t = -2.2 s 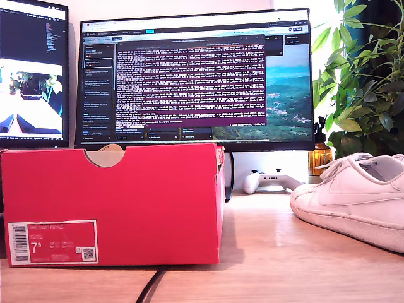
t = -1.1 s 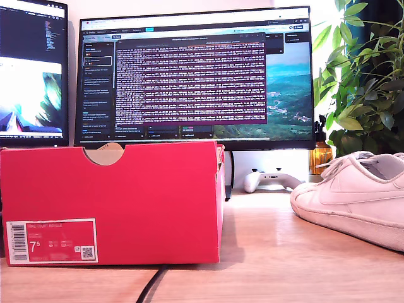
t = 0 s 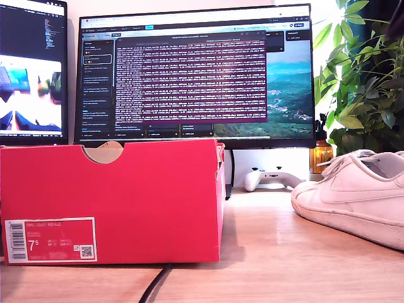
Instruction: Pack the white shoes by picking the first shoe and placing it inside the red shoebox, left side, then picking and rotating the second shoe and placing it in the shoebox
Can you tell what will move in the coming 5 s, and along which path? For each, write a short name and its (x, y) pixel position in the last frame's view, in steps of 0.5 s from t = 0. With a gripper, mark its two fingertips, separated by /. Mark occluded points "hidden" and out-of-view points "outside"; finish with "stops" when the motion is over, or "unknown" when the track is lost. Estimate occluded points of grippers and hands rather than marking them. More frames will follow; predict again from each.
white sneaker: (362, 202) (362, 202) (362, 202) (362, 202) (363, 202) (340, 137) (244, 79) (194, 102) (158, 144) (123, 186) (111, 195)
black robot gripper: outside (383, 89)/(395, 90) (367, 146)/(390, 149) (362, 195)/(388, 188) (357, 219)/(379, 207) (305, 141)/(332, 135) (213, 62)/(242, 75) (169, 81)/(195, 96) (138, 121)/(162, 136) (107, 162)/(129, 175) (86, 147)/(105, 164)

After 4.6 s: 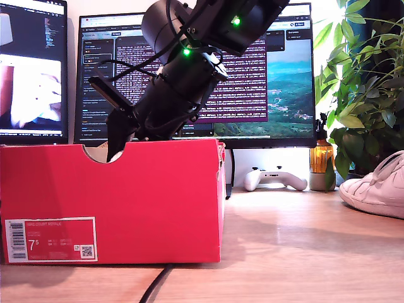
white sneaker: (123, 187) (109, 197) stops
white sneaker: (383, 189) (383, 189) (383, 189) (383, 189) (383, 189) (383, 189) (383, 189) (383, 189) (383, 189) (381, 186) (370, 169)
black robot gripper: (107, 162)/(129, 176) (81, 143)/(98, 162) (134, 104)/(150, 127) (197, 77)/(214, 101) (293, 89)/(321, 98) (372, 97)/(402, 93) outside outside outside outside outside

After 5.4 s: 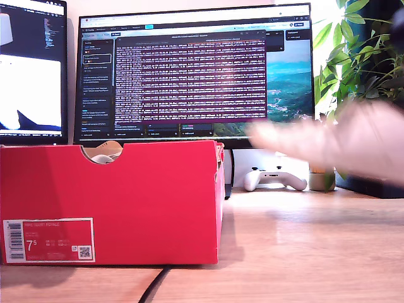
white sneaker: (348, 141) (313, 73) (243, 27) (193, 53) (186, 104) (181, 147) (180, 168) hidden hidden hidden hidden
black robot gripper: outside (342, 70)/(351, 69) (263, 31)/(271, 33) (209, 51)/(216, 54) (200, 98)/(206, 101) (191, 140)/(197, 141) (185, 162)/(192, 164) (177, 160)/(184, 161) (173, 111)/(178, 112) (210, 71)/(213, 70) (259, 92)/(263, 92)

